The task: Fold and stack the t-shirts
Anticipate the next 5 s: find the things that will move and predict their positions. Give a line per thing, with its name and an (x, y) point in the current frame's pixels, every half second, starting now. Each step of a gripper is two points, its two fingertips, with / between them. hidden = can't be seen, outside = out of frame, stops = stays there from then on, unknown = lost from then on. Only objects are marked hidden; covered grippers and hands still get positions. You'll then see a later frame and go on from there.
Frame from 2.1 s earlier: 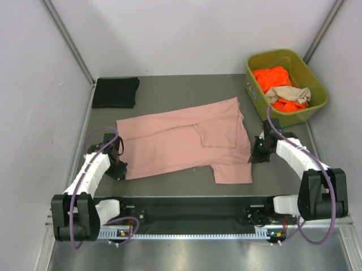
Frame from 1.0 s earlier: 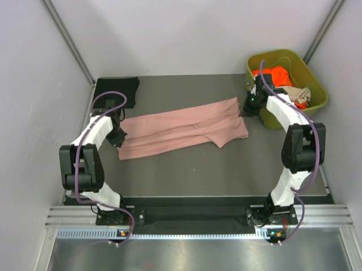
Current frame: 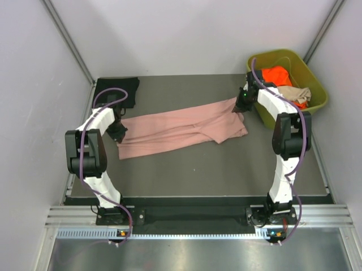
robot's left gripper: (119, 142)/(119, 142) (119, 142)/(119, 142) (119, 141)/(120, 140) (112, 136)/(122, 127) (134, 147)/(141, 141) (133, 154)/(140, 148) (131, 155)/(138, 149) (131, 156)/(138, 149) (131, 156)/(138, 149) (130, 153)/(138, 147) (150, 135)/(160, 131)
robot's right gripper: (233, 112)/(233, 112) (230, 109)/(230, 109) (228, 109)/(229, 109) (225, 105)/(228, 106) (223, 104)/(232, 107) (217, 134)/(224, 137) (216, 132)/(221, 136) (217, 135)/(217, 135) (196, 97)/(202, 100) (218, 108)/(226, 110) (226, 106)/(235, 107)

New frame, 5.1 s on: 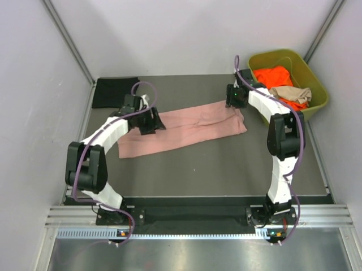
pink t-shirt: (182, 129) (182, 129) (182, 129) (182, 128) (183, 129) (185, 131) (187, 132) stops
robot's left gripper: (155, 132)/(165, 128) (153, 140)/(163, 137) (143, 147)/(152, 143) (132, 152)/(140, 146) (132, 152)/(140, 146) (129, 153)/(137, 148) (128, 147)/(136, 141) (140, 140)/(147, 135) stops
robot's right gripper: (227, 107)/(236, 107) (239, 123)/(248, 124) (243, 130)/(248, 130) (246, 130)/(246, 130) (252, 131)/(252, 131) (256, 137)/(256, 137) (255, 131)/(262, 130) (218, 110)/(223, 110) (210, 121)/(215, 122) stops

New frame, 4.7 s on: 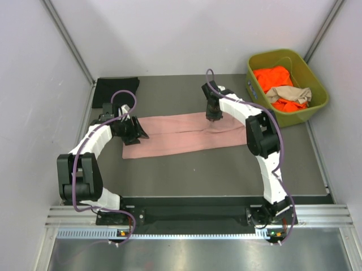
robot's right gripper: (211, 120)/(213, 120) (212, 120)/(212, 120) (206, 115)/(206, 115) (199, 114)/(200, 114) (194, 114)/(197, 114) (220, 116)/(226, 116) (225, 111)/(231, 111) (221, 109)/(228, 110) (220, 109)/(227, 109) (221, 108)/(221, 108) (222, 112)/(222, 112)

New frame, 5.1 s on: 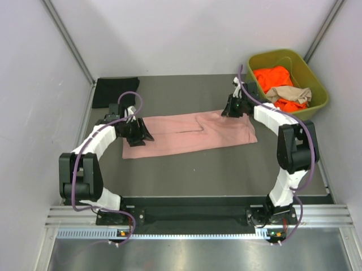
robot's left gripper: (146, 144)/(153, 140) (144, 145)/(152, 141) (144, 145)/(152, 141) (143, 144)/(151, 139) (143, 144)/(151, 140) (142, 144)/(150, 140) (127, 145)/(140, 138) (126, 162)/(136, 151) (127, 169)/(136, 157) (129, 165)/(133, 158) (131, 162)/(131, 162)
robot's right gripper: (222, 115)/(222, 115) (220, 133)/(224, 133) (214, 123)/(218, 124) (204, 132)/(206, 133) (198, 127)/(201, 128) (194, 124)/(194, 125) (201, 113)/(207, 115) (240, 135)/(252, 144) (247, 141)/(256, 150) (245, 134)/(253, 143) (238, 130)/(239, 131)

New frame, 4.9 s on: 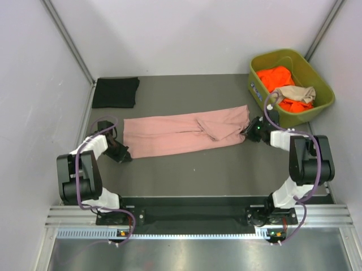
robot's left gripper: (131, 160)/(131, 160) (143, 170)/(143, 170) (124, 169)/(135, 156) (128, 158)/(128, 158) (144, 166)/(144, 166) (174, 189)/(174, 189) (197, 187)/(198, 186) (187, 158)/(198, 154) (143, 153)/(157, 144) (146, 164)/(158, 155) (145, 168)/(157, 160)
robot's right gripper: (241, 133)/(243, 134) (226, 116)/(228, 117) (229, 120)/(230, 120) (230, 121)/(232, 122) (225, 106)/(227, 107) (214, 92)/(216, 93) (221, 84)/(223, 85) (224, 83)/(234, 86) (210, 115)/(222, 118) (201, 179)/(209, 180) (195, 184)/(201, 187)

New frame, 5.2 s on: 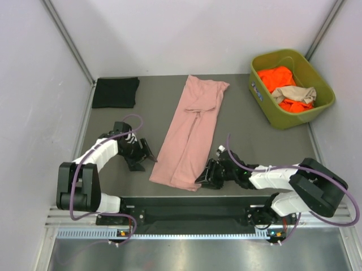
pink t-shirt: (191, 134) (191, 134) (191, 135) (191, 135) (191, 136) (193, 137) (195, 130) (197, 119) (197, 115) stops
robot's left gripper: (145, 169)/(157, 161) (145, 175)/(158, 167) (146, 177)/(158, 170) (149, 185)/(159, 180) (154, 182)/(155, 182) (158, 187)/(158, 187) (169, 160)/(169, 160) (174, 120)/(174, 120) (178, 117)/(178, 117) (181, 114)/(181, 114) (178, 110)/(181, 108)
robot's right gripper: (195, 181)/(201, 185) (193, 186)/(199, 189) (197, 189)/(197, 189) (197, 190)/(197, 190) (198, 190)/(198, 190) (202, 193)/(203, 193) (214, 172)/(214, 172) (216, 130)/(216, 130) (216, 123)/(216, 123) (217, 120)/(218, 120) (216, 112)/(218, 114)

